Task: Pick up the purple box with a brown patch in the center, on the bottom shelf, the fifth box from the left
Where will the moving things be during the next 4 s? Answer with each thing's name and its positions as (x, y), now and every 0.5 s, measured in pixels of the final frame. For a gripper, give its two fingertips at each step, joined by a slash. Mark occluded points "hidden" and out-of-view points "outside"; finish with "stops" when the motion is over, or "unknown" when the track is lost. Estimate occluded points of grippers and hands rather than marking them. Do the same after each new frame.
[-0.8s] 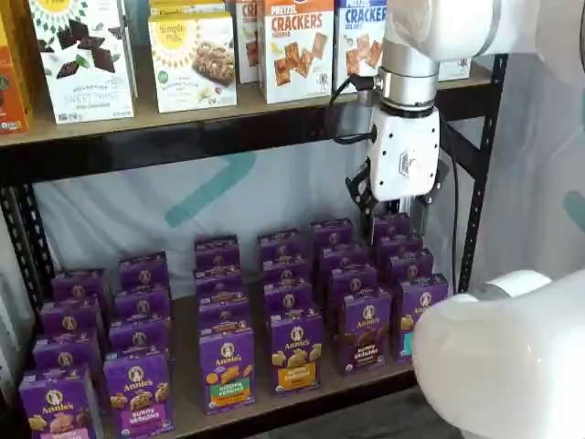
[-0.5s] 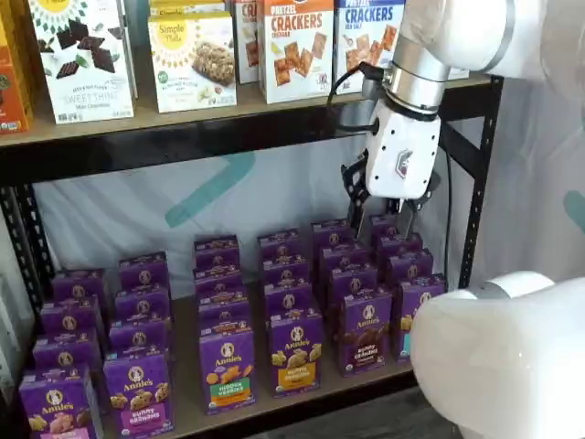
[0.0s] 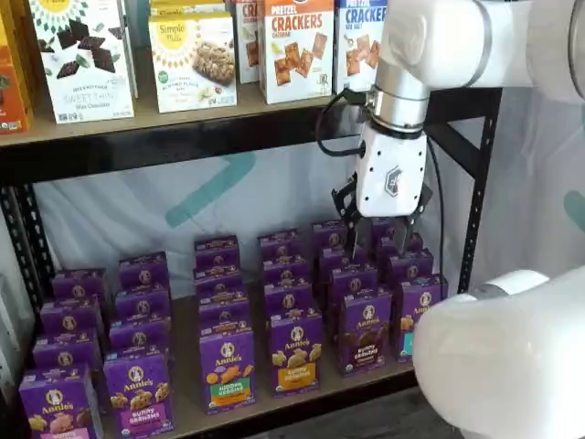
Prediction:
white gripper with black fingers: (351, 259)/(402, 256) (347, 277)/(397, 271) (344, 294)/(391, 286) (338, 313)/(387, 305) (336, 321)/(381, 314) (334, 324)/(375, 317) (335, 315)/(371, 309) (338, 305)/(373, 301) (343, 298)/(376, 294)

